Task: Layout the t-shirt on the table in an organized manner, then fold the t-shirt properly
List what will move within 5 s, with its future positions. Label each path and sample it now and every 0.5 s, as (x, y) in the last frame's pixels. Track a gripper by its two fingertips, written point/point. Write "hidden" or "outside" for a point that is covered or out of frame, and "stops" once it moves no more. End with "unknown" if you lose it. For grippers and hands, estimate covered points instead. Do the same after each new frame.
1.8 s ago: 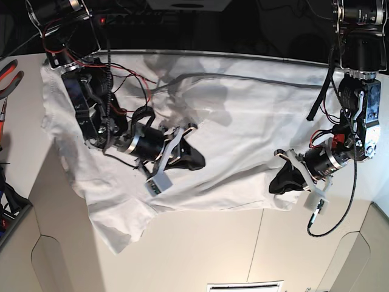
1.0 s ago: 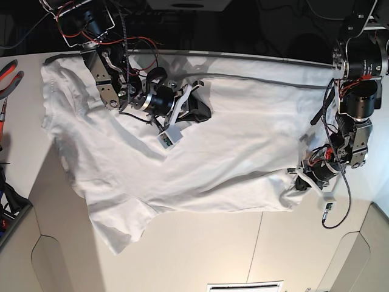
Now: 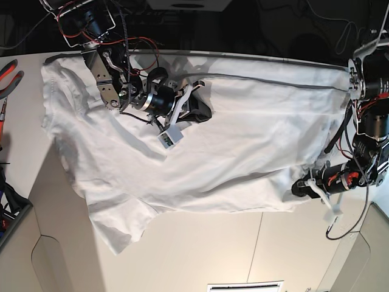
robot's left gripper: (297, 189)/(297, 189) (316, 184)/(316, 184) (330, 202)/(330, 202) (317, 207)/(317, 207) (307, 208)/(299, 208) (278, 209)/(271, 208) (273, 209)/(265, 208) (273, 209)/(265, 208) (286, 210)/(278, 209) (347, 207)/(331, 211) (345, 175)/(332, 184)
robot's right gripper: (199, 109)/(199, 109) (199, 109)/(199, 109) (199, 109)/(199, 109) (180, 167)/(176, 169) (97, 229)/(87, 228) (67, 183)/(50, 177) (76, 207)/(59, 200) (87, 196)/(70, 189) (81, 191)/(79, 191) (81, 191)/(79, 190) (83, 186)/(82, 186)

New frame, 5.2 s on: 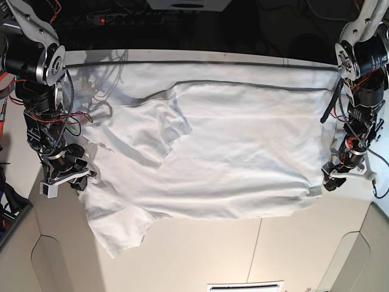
white t-shirt: (185, 143) (185, 143) (185, 143) (185, 143) (184, 144) (185, 146) (185, 143) (187, 136) (188, 124) (185, 112) (183, 105)
robot's left gripper: (341, 176)/(329, 187) (330, 178)/(317, 188) (327, 179)/(314, 188) (313, 184)/(299, 192) (301, 195)/(300, 195) (307, 203)/(306, 204) (316, 201)/(315, 201) (321, 194)/(320, 194) (334, 178)/(333, 178) (340, 165)/(339, 165) (336, 143)/(335, 143)
robot's right gripper: (83, 186)/(82, 186) (83, 186)/(82, 186) (83, 186)/(82, 186) (83, 186)/(82, 186) (82, 186)/(81, 185) (80, 196)/(79, 195) (64, 185)/(63, 185) (70, 178)/(69, 178) (54, 159)/(53, 159) (40, 137)/(39, 136) (46, 128)/(46, 128)

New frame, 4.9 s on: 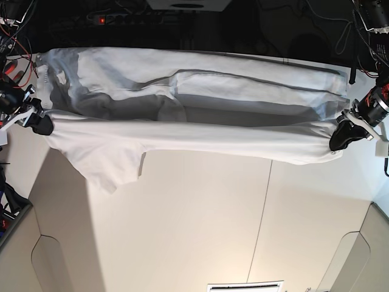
white t-shirt: (183, 105) (181, 102) (180, 100) (180, 101) (181, 101) (181, 101) (181, 101) (181, 101) (183, 100) (185, 98) (186, 97)
robot's left gripper: (337, 146)/(336, 146) (333, 131)/(332, 131) (333, 125)/(332, 124) (337, 127)/(333, 126) (351, 121)/(339, 120) (366, 147)/(354, 146) (351, 153)/(340, 153) stops
robot's right gripper: (44, 131)/(43, 131) (46, 117)/(45, 117) (46, 113)/(45, 113) (47, 116)/(43, 115) (44, 127)/(36, 125) (29, 171)/(19, 170) (91, 173)/(76, 173) (103, 183)/(103, 183) (113, 166)/(113, 166) (147, 122)/(146, 123) (159, 99)/(159, 100)

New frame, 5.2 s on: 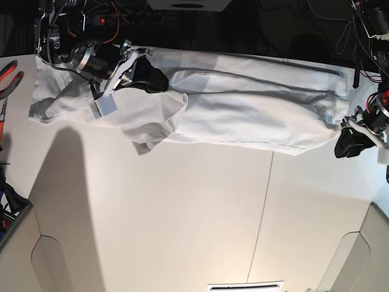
robot's left gripper: (350, 153)/(338, 153) (350, 153)/(338, 153) (356, 174)/(345, 176) (288, 194)/(283, 194) (148, 147)/(147, 147) (102, 120)/(101, 119) (147, 132)/(146, 132) (212, 154)/(211, 154) (328, 198)/(311, 196) (363, 126)/(352, 133) (351, 112)/(343, 119)
robot's right gripper: (162, 88)/(161, 88) (162, 79)/(154, 81) (166, 98)/(158, 102) (132, 113)/(132, 113) (64, 109)/(64, 109) (74, 103)/(74, 103) (80, 92)/(80, 92) stops

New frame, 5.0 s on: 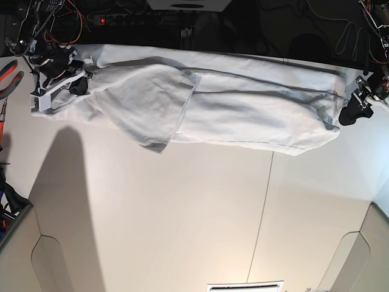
white t-shirt: (187, 97) (187, 97) (187, 97) (187, 98) (186, 99) (177, 99) (154, 96) (147, 95) stops
robot's left gripper: (351, 112)/(343, 119) (357, 112)/(347, 121) (335, 112)/(324, 120) (329, 111)/(318, 119) (322, 119)/(321, 120) (298, 123)/(297, 124) (234, 110)/(233, 110) (199, 111)/(198, 111) (172, 113)/(170, 113) (169, 108)/(160, 102) (161, 95)/(155, 89)

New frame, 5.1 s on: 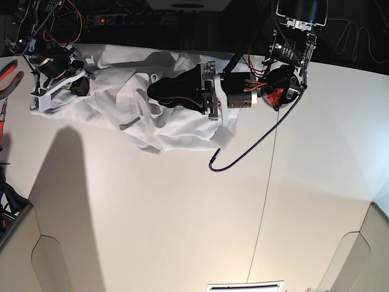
robot's left gripper: (161, 95)/(155, 89) (156, 98)/(150, 85) (165, 109)/(157, 96) (171, 110)/(171, 110) (140, 128)/(139, 127) (149, 175)/(149, 174) (175, 187)/(166, 182) (177, 187)/(169, 182) (178, 183)/(169, 178) (178, 180)/(169, 175) (218, 184)/(212, 183)
robot's right gripper: (82, 94)/(82, 94) (82, 94)/(82, 94) (82, 94)/(82, 94) (83, 95)/(83, 95) (83, 95)/(83, 95) (88, 97)/(88, 97) (59, 132)/(45, 131) (41, 106)/(26, 100) (44, 106)/(34, 98) (65, 100)/(54, 94) (59, 96)/(58, 96)

